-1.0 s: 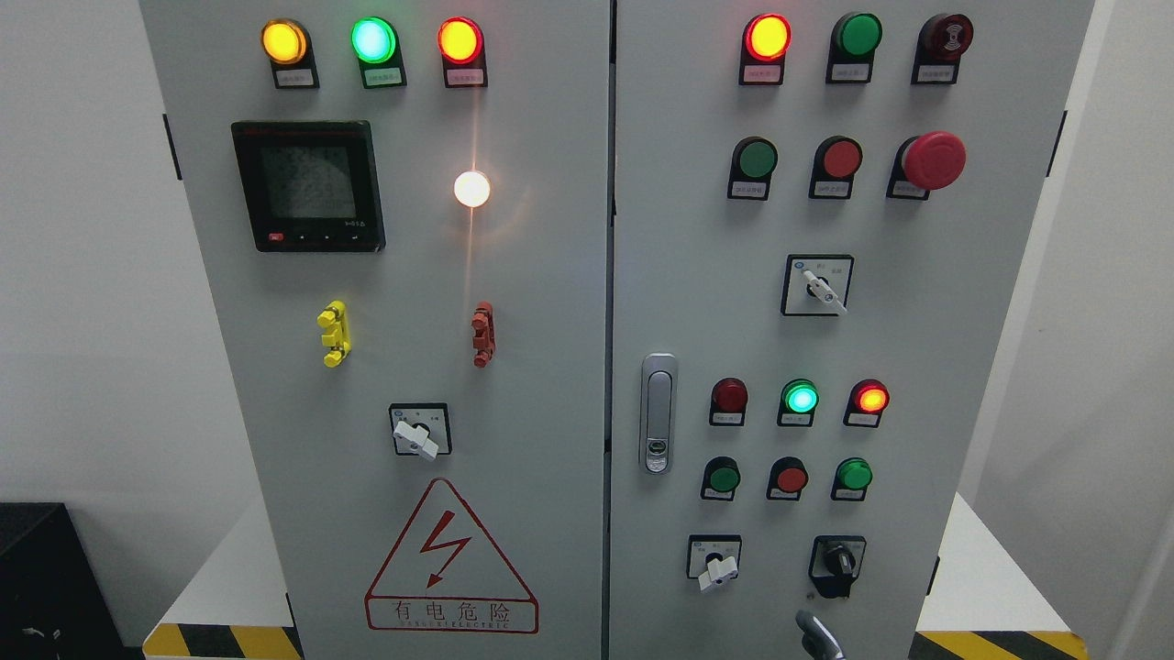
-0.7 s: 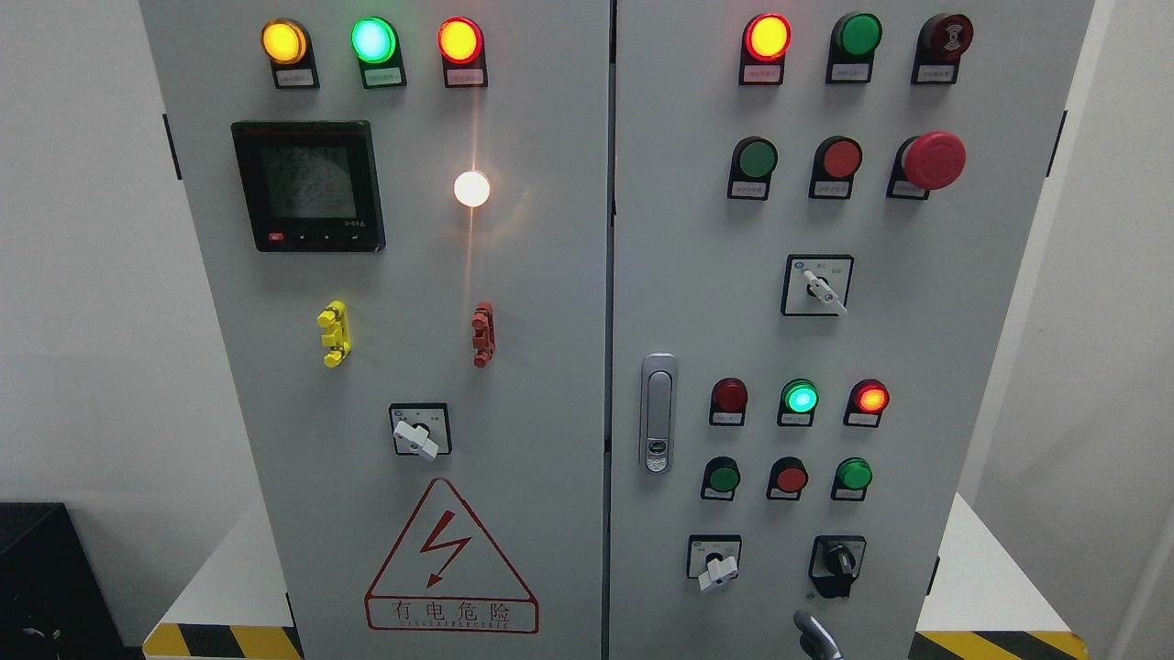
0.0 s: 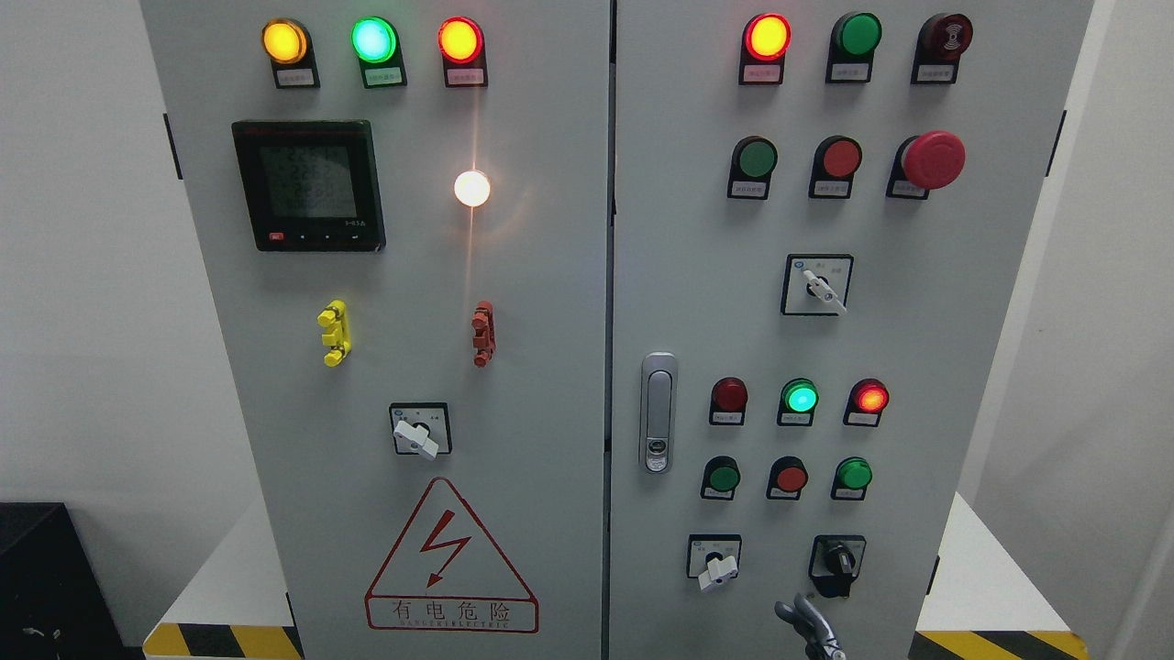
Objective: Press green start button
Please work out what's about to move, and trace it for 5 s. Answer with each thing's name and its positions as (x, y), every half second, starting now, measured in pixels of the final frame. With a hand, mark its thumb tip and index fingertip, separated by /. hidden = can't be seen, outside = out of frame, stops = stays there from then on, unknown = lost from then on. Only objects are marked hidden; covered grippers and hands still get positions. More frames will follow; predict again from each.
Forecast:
five-fingered robot hand: (767, 658)/(800, 598) (734, 658)/(794, 561) (704, 649)/(761, 530) (698, 627)/(749, 513) (691, 604)/(736, 496) (686, 585)/(726, 481) (684, 579)/(724, 477) (683, 579)/(721, 479) (686, 589)/(722, 491) (699, 615)/(748, 510) (734, 655)/(784, 534)

